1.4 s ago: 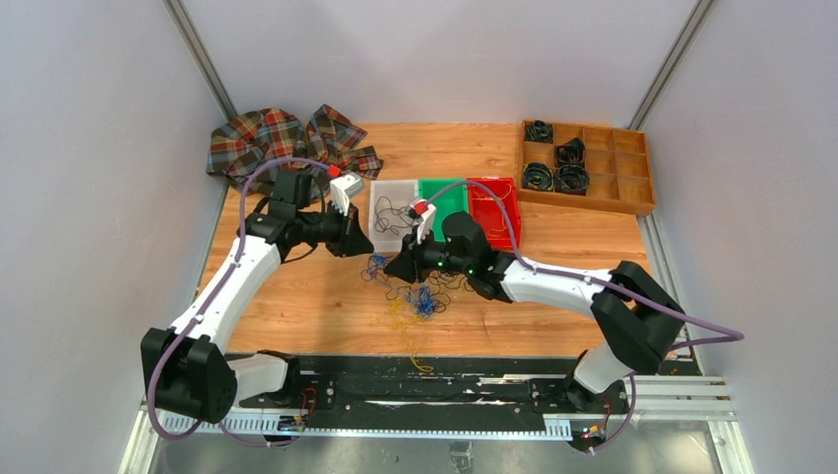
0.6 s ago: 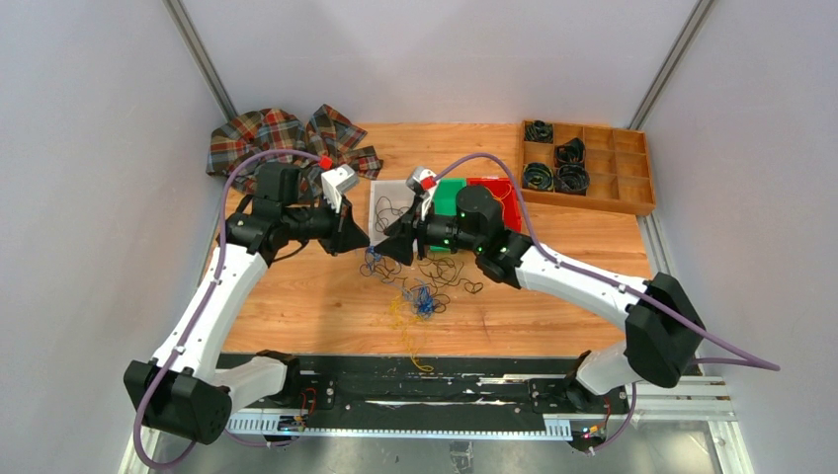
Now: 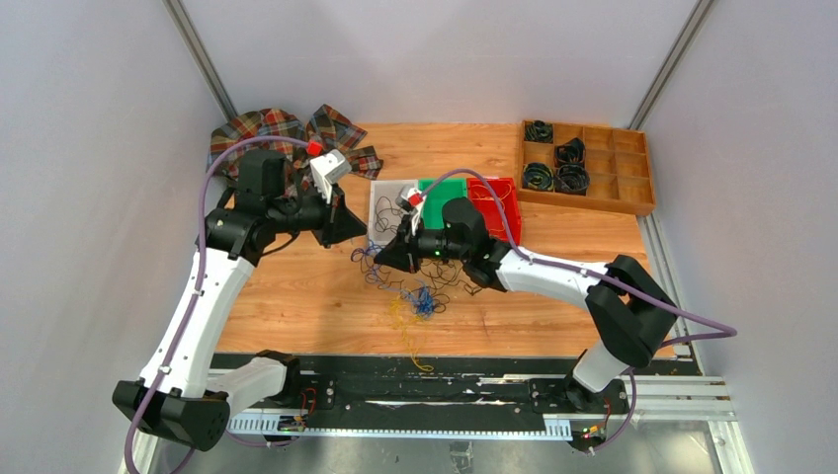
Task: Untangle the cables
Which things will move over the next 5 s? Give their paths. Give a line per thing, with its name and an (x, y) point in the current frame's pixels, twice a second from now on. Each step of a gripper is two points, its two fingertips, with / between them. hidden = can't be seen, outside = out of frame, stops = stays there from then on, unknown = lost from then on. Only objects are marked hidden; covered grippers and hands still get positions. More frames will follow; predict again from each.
blue cable: (376, 262) (368, 243) (360, 224) (360, 238) (368, 251) (366, 251) (362, 248) (359, 242) (357, 232) (349, 218) (334, 204)
dark brown cable: (444, 278) (433, 276) (421, 275) (427, 284) (437, 282) (437, 283) hidden hidden (426, 272) (424, 275) (421, 280)
tangled cable bundle: (422, 299) (423, 301) (424, 303) (422, 306) (418, 304) (418, 304) (416, 306) (415, 306) (413, 302) (406, 296) (395, 290)
robot's left gripper: (367, 229)/(367, 229) (358, 205)/(358, 205) (328, 163)/(328, 163) (302, 144)/(302, 144) (347, 188)/(347, 188) (347, 191)/(347, 191) (345, 192)/(345, 192) (344, 191)/(344, 191) (341, 186)/(341, 186) (325, 157)/(325, 157) (286, 111)/(286, 111)
robot's right gripper: (375, 260)/(375, 258) (400, 291)/(402, 289) (420, 296)/(421, 295) (433, 299)/(437, 296) (396, 245)/(410, 226) (374, 262)/(385, 241) (363, 283)/(371, 257) (356, 273)/(359, 256) (353, 256)/(353, 255) (404, 293)/(405, 292) (455, 290)/(455, 290)

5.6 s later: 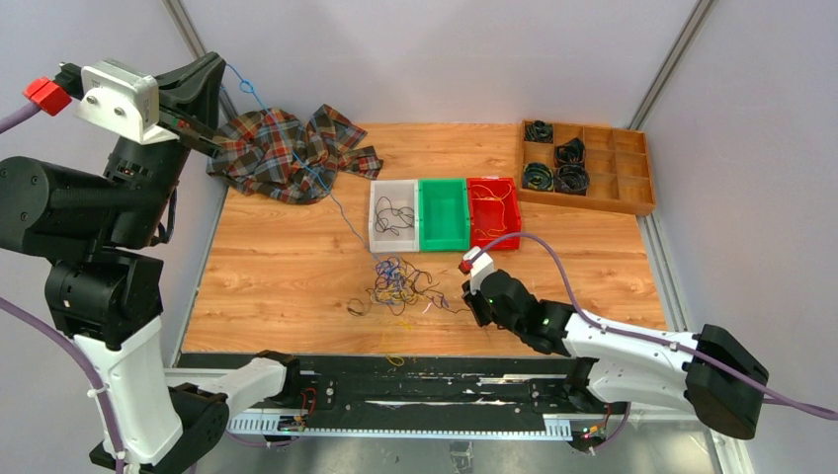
blue cable: (319, 187) (328, 193) (337, 199) (329, 184) (286, 148) (193, 117) (336, 142) (345, 182) (349, 190) stops
yellow cable: (394, 330) (390, 329) (385, 328) (377, 325) (353, 339) (346, 340) stops
dark brown cable: (422, 287) (415, 284) (408, 281) (405, 279) (392, 275) (405, 275) (415, 276) stops
tangled cable bundle: (392, 287) (386, 286) (381, 286) (383, 282) (391, 297) (400, 301) stops
robot's left gripper: (224, 52)/(224, 52) (294, 92)/(294, 92) (300, 98)/(300, 98) (276, 81)/(276, 81) outside (178, 9)/(178, 9) (305, 71)/(305, 71) (339, 87)/(339, 87) (330, 95)/(330, 95) stops
robot's right gripper: (465, 299)/(467, 297) (408, 263)/(429, 239) (349, 255)/(365, 227) (367, 272)/(373, 264) (401, 298)/(408, 291) (404, 287)/(423, 270) (375, 241)/(394, 212) (367, 199)/(388, 178) (354, 231)/(367, 208) (376, 221)/(391, 199) (357, 228)/(369, 200)

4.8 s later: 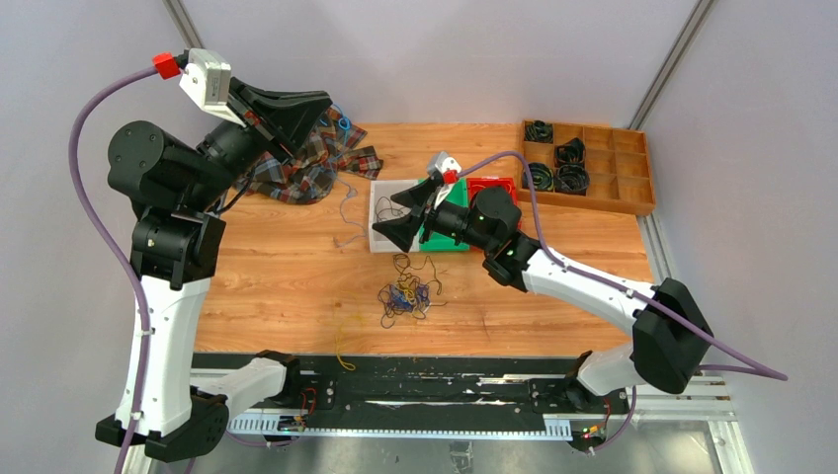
blue cable: (347, 183) (355, 190) (374, 187) (411, 174) (445, 165) (452, 167) (452, 176) (453, 190) (449, 197) (444, 189) (439, 181)
robot's left gripper: (329, 95)/(329, 95) (325, 91)/(325, 91) (321, 104)/(321, 104) (385, 175)/(389, 178) (394, 200)/(410, 221) (371, 197)/(392, 229) (363, 195)/(386, 228) (362, 194)/(384, 227) (361, 194)/(384, 227) (359, 195)/(381, 230) (360, 199)/(380, 234)
robot's right gripper: (373, 224)/(389, 198) (350, 231)/(359, 207) (376, 194)/(377, 193) (425, 165)/(426, 164) (458, 154)/(458, 154) (462, 158)/(463, 158) (464, 170)/(465, 170) (468, 183)/(468, 183) (465, 181)/(465, 181) (449, 173)/(450, 172) (442, 149)/(443, 149)

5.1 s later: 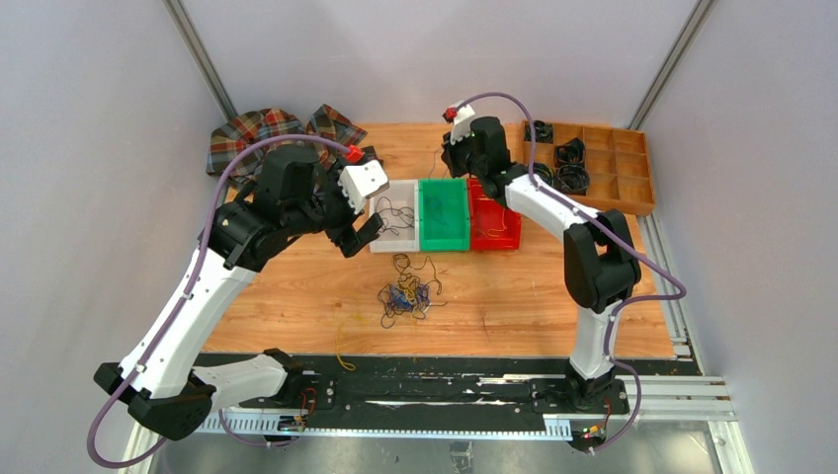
blue cable: (439, 181) (441, 206) (441, 213) stops
yellow cable: (346, 340) (346, 340) (346, 340) (346, 340) (346, 340) (346, 340) (356, 309) (374, 268) (372, 270) (375, 262) (380, 268)
robot's left gripper: (360, 198)/(380, 234) (359, 199)/(379, 234) (338, 208)/(359, 240) (340, 226)/(356, 259) (338, 268)/(347, 301) (339, 273)/(346, 302) (340, 287)/(340, 290) (353, 238)/(353, 238) (358, 226)/(358, 226) (363, 232)/(363, 232) (366, 238)/(366, 238)
robot's right gripper: (441, 158)/(442, 158) (439, 207)/(445, 203) (435, 205)/(452, 194) (427, 204)/(432, 201) (435, 215)/(440, 213) (420, 211)/(434, 200) (422, 224)/(443, 209) (414, 235)/(436, 220) (368, 267)/(385, 243) (368, 247)/(377, 235) (371, 241)/(373, 238)

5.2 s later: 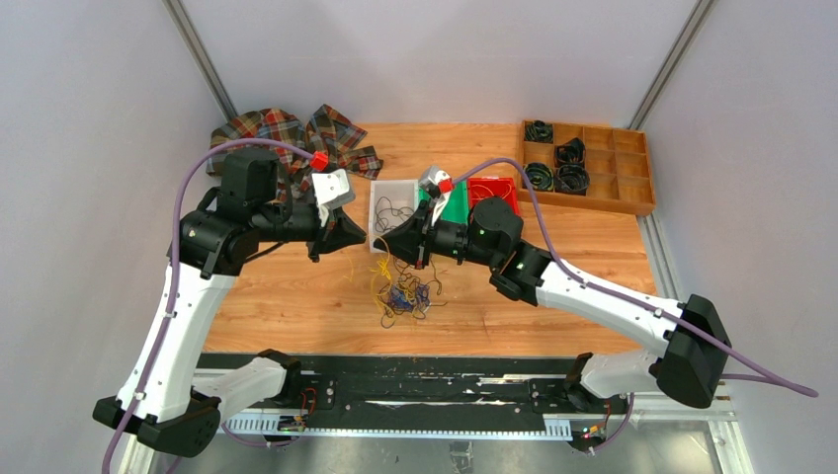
yellow cable: (382, 271) (390, 273) (391, 272) (420, 258) (492, 218) (498, 218) (497, 223) (495, 223) stops
robot's left gripper: (366, 238)/(366, 238) (366, 236)/(366, 236) (366, 235)/(366, 235) (355, 214)/(369, 252) (347, 211)/(366, 250) (344, 212)/(364, 250) (344, 214)/(363, 251) (343, 213)/(363, 251) (341, 214)/(361, 251) (355, 243)/(372, 274) (357, 244)/(372, 275)
robot's right gripper: (373, 244)/(374, 243) (386, 259)/(391, 249) (377, 262)/(385, 243) (406, 223)/(407, 222) (502, 177)/(503, 177) (499, 183)/(500, 183) (484, 196)/(485, 196) (477, 191)/(491, 190) (482, 182)/(497, 180) (433, 254)/(448, 243) (414, 294)/(421, 279)

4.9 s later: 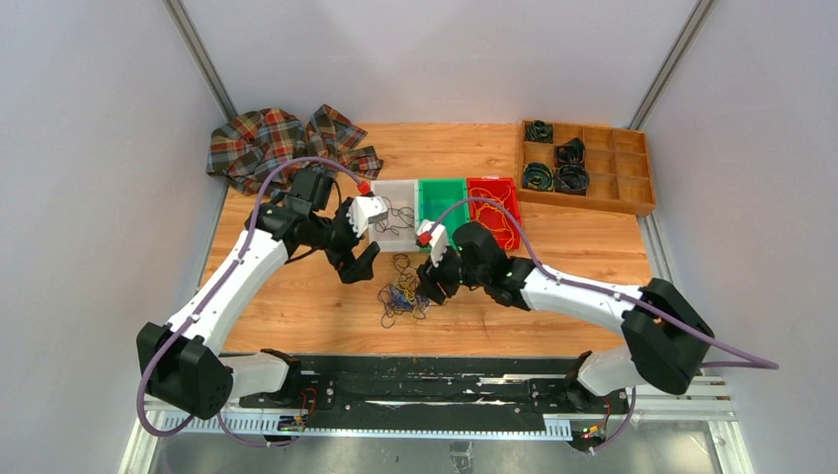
dark brown cable: (416, 276) (415, 275) (412, 268) (408, 268) (407, 269) (406, 271) (397, 267) (392, 260) (377, 244) (364, 215) (324, 184)
tangled cable bundle: (406, 300) (406, 300) (405, 297) (407, 296) (406, 297) (404, 300) (404, 298) (401, 292) (394, 282) (399, 295) (404, 302)
robot's left gripper: (358, 245)/(373, 275) (356, 241)/(370, 274) (362, 242)/(375, 276) (373, 243)/(382, 273) (379, 246)/(386, 276) (388, 255)/(390, 262) (390, 248)/(390, 248) (386, 227)/(386, 227) (378, 218)/(378, 218) (362, 186)/(362, 186) (324, 112)/(324, 113)
robot's right gripper: (416, 291)/(425, 274) (414, 279)/(415, 277) (408, 257)/(409, 256) (387, 251)/(387, 250) (378, 244)/(379, 243) (368, 236)/(368, 235) (379, 249)/(385, 224) (386, 264)/(397, 238) (374, 263)/(381, 251) (394, 289)/(401, 280) (411, 308)/(418, 299)

